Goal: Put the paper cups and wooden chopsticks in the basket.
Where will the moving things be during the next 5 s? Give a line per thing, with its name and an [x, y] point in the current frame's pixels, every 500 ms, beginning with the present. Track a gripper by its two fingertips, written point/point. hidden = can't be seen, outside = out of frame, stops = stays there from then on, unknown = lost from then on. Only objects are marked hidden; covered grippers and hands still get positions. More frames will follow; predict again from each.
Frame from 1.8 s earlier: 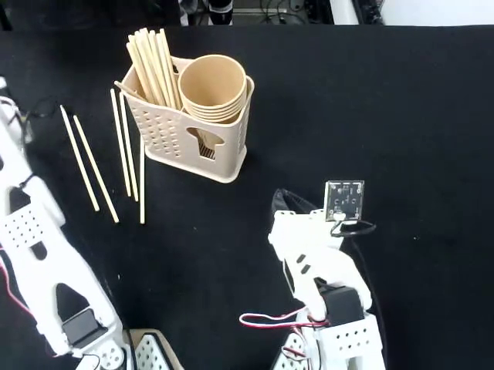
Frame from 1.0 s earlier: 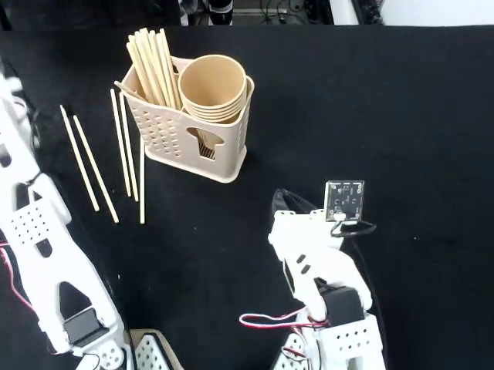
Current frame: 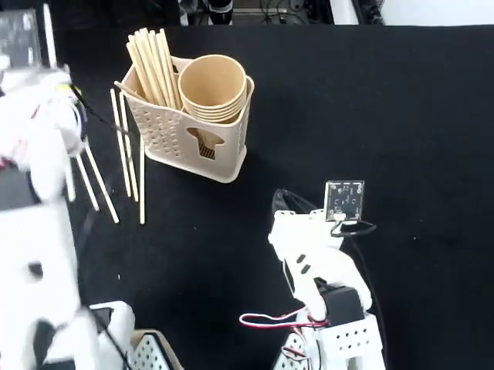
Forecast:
wooden chopstick: [59, 102] [110, 51] [129, 43] [131, 32] [139, 44] [148, 67] [148, 86] [148, 94] stops
left gripper: [52, 86]/[61, 85] [101, 37]/[111, 38] [115, 16]/[123, 15] [116, 3]/[124, 2] [127, 17]/[135, 17] [109, 52]/[124, 49] [63, 91]/[91, 84] [59, 128]/[91, 119] [68, 148]/[100, 139] [49, 159]/[81, 148] [56, 140]/[83, 127]

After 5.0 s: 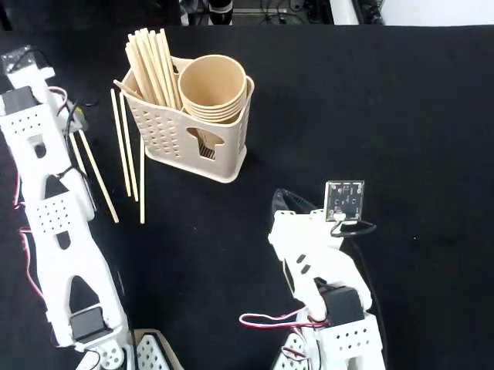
wooden chopstick: [79, 158] [83, 172] [77, 168] [66, 151] [51, 116] [102, 86] [144, 120] [143, 93] [108, 50] [127, 37] [143, 52]
wooden chopstick: [96, 169] [89, 162] [85, 155] [83, 148] [90, 136] [90, 136] [90, 136] [90, 136] hidden hidden hidden
left gripper: [56, 140]/[83, 127] [65, 144]/[80, 137] [61, 131]/[70, 126] [47, 107]/[56, 102] [29, 68]/[39, 63] [80, 0]/[91, 0] [141, 55]/[151, 55] [127, 43]/[137, 45] [79, 4]/[90, 3] [96, 0]/[107, 0] [104, 5]/[118, 3]

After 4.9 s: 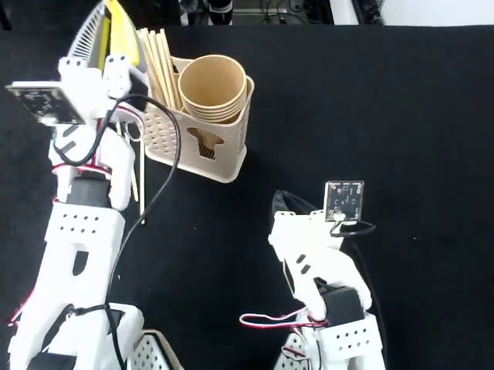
wooden chopstick: [137, 46] [168, 74] [180, 85] stops
wooden chopstick: hidden [90, 136] [90, 136] [90, 136] [86, 137] [79, 137] [87, 119] [117, 75] [139, 55] [150, 71] [158, 85]
left gripper: [104, 0]/[113, 0] [105, 23]/[134, 17] [69, 69]/[103, 62] [63, 125]/[94, 119] [74, 141]/[98, 136] [72, 131]/[86, 128] [78, 103]/[88, 101] [98, 47]/[108, 46] [94, 19]/[110, 17] [56, 35]/[85, 28] [19, 63]/[57, 50]
right gripper: [276, 193]/[282, 190] [276, 193]/[282, 190] [276, 193]/[282, 190] [276, 193]/[282, 190] [276, 193]/[282, 190] [276, 193]/[282, 190] [276, 193]/[282, 190] [276, 193]/[282, 190] [278, 193]/[284, 190] [285, 192]/[291, 189] [289, 190]/[296, 187]

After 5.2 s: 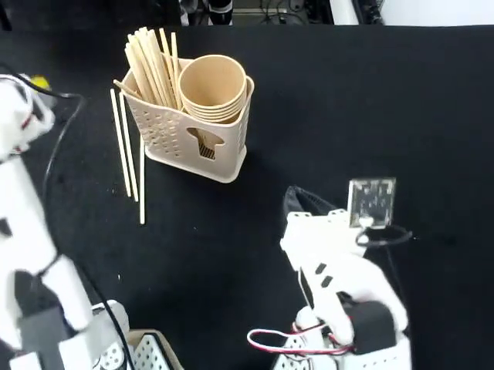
beige plastic basket: [190, 120] [190, 120] [190, 120] [186, 117] [193, 117] [222, 129] [242, 140] stops
stack of paper cups: [212, 96] [212, 96] [212, 96] [211, 92] [220, 93] [248, 111] [267, 125] stops
wooden chopstick: [148, 94] [148, 94] [148, 94] [144, 94] [151, 94] [182, 100] [209, 103] stops
wooden chopstick: [178, 85] [178, 85] [178, 85] [172, 83] [180, 82] [213, 90] [239, 102] stops
wooden chopstick: [158, 85] [158, 85] [158, 85] [154, 84] [161, 84] [192, 89] [218, 96] stops
wooden chopstick: [129, 146] [129, 146] [129, 146] [129, 146] [129, 146] [129, 146] [129, 147] [129, 151] [123, 145] [113, 126] [110, 101]
left gripper: [6, 92]/[41, 79] [48, 160]/[80, 149] [71, 200]/[103, 188] [75, 202]/[107, 189] [76, 200]/[107, 187] [79, 193]/[110, 181] [94, 162]/[125, 154] [107, 150]/[133, 146] [115, 139]/[131, 137] [108, 127]/[118, 125] [104, 101]/[114, 100]
right gripper: [288, 189]/[294, 186] [279, 150]/[303, 145] [238, 96]/[266, 91] [237, 99]/[253, 96] [249, 102]/[257, 101] [280, 119]/[288, 119] [298, 133]/[306, 133] stops

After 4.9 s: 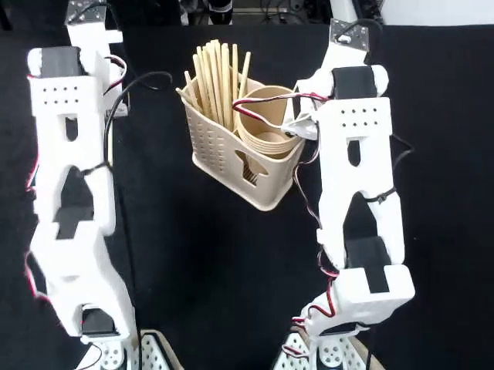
beige plastic basket: [242, 141] [242, 141] [242, 141] [236, 142] [230, 144] [228, 145] [217, 148] [208, 149] stops
stack of paper cups: [267, 127] [267, 127] [267, 127] [261, 128] [254, 131] [253, 131] [241, 134] [231, 133] stops
wooden chopstick: [210, 104] [210, 104] [210, 104] [203, 105] [195, 108] [194, 109] [180, 114] [170, 116] stops
wooden chopstick: [239, 103] [239, 103] [239, 103] [231, 105] [224, 107] [223, 107] [211, 110] [201, 109] stops
wooden chopstick: [218, 96] [218, 96] [218, 96] [211, 98] [203, 101] [201, 102] [188, 107] [178, 109] stops
wooden chopstick: [108, 104] [116, 89] [124, 74] [161, 54] [174, 48] [187, 83] [187, 105] [182, 107] stops
left gripper: [103, 106]/[113, 106] [108, 80]/[119, 78] [112, 54]/[125, 50] [150, 33]/[163, 30] [163, 22]/[175, 19] [160, 35]/[187, 31] [100, 58]/[134, 51] [59, 114]/[90, 108] [74, 130]/[92, 128] [72, 129]/[82, 129] [50, 115]/[60, 114]
right gripper: [298, 135]/[306, 136] [298, 135]/[306, 136] [298, 135]/[306, 136] [291, 136]/[299, 136] [284, 136]/[292, 137] [283, 136]/[290, 137] [271, 138]/[279, 138] [262, 136]/[269, 136] stops

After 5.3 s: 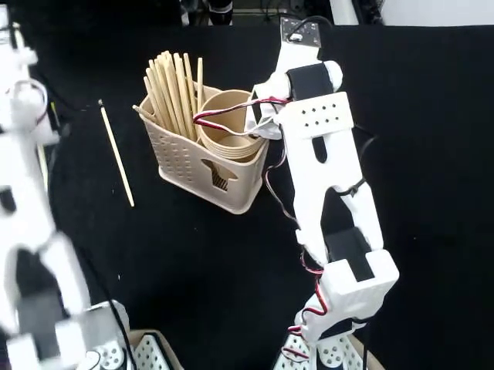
wooden chopstick: [32, 112] [88, 71] [145, 69] [157, 83] [167, 114] stops
wooden chopstick: [117, 153] [117, 153] hidden [117, 153] [117, 153] [117, 153] [117, 153] [117, 153] [117, 153] [110, 146] [105, 140]
left gripper: [29, 103]/[42, 101] [83, 70]/[95, 69] [141, 67]/[151, 66] [146, 80]/[161, 77] [66, 94]/[92, 81] [50, 110]/[82, 98] [84, 140]/[114, 133] [94, 146]/[124, 139] [98, 146]/[128, 138] [96, 134]/[114, 128] [94, 125]/[103, 121]

